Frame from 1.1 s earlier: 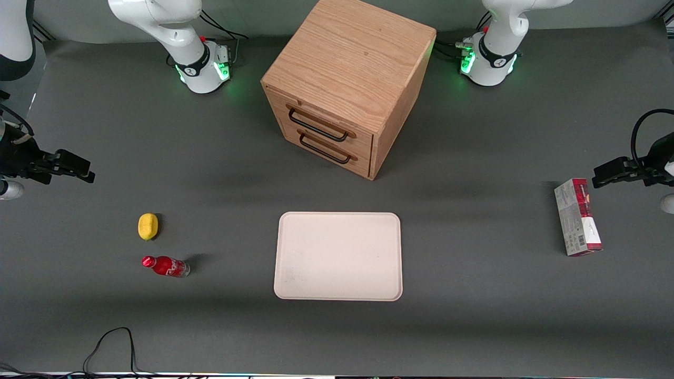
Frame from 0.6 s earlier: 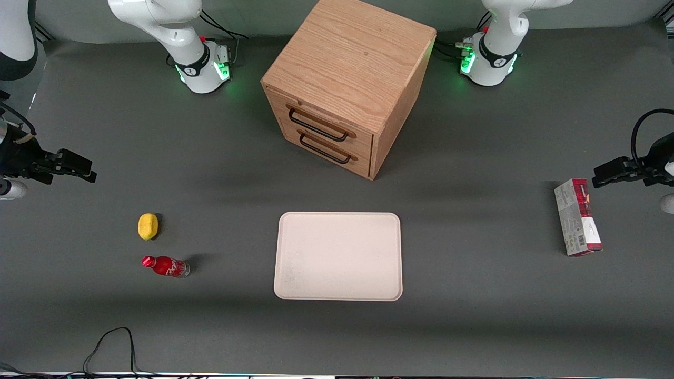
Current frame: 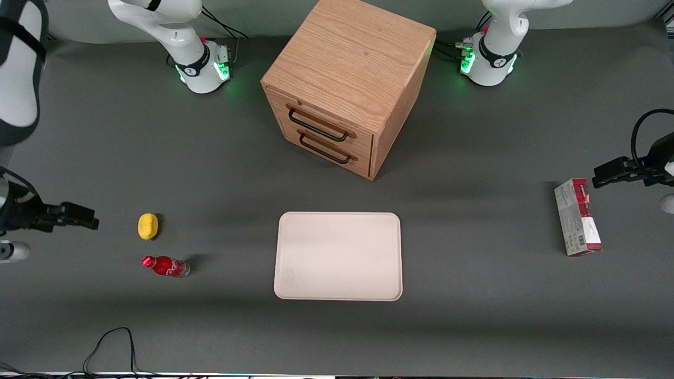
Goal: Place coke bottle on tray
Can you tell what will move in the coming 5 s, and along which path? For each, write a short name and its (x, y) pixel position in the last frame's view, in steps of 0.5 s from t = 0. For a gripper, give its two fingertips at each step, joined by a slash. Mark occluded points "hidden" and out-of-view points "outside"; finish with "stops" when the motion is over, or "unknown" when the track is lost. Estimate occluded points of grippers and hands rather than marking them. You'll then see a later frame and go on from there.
red coke bottle: (167, 266) (167, 266) (167, 266) (167, 266) (162, 264) (154, 260) (145, 256) (102, 221) (163, 217) (247, 213) (269, 232)
gripper: (55, 228)/(97, 226) (80, 243)/(119, 240) (115, 267)/(149, 264) (138, 267)/(169, 264) (141, 265)/(170, 262) (150, 264)/(161, 263) (130, 258)/(142, 257) (70, 213)/(85, 212) (127, 207)/(143, 204) (238, 200)/(252, 194) (262, 236)/(275, 231)

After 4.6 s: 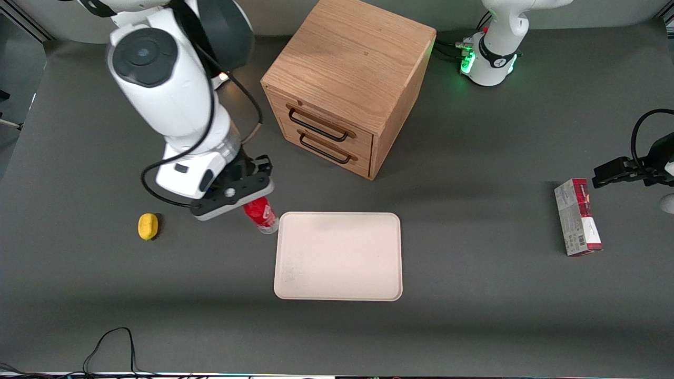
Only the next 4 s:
red coke bottle: (259, 213) (271, 235) (282, 257) (286, 265) stops
gripper: (245, 201)/(258, 195) (265, 243)/(277, 238) (275, 257)/(286, 253) (278, 262)/(290, 257) (267, 265)/(296, 253) (219, 222)/(260, 209) (117, 197)/(161, 193) (50, 183)/(90, 183) (49, 181)/(90, 181)

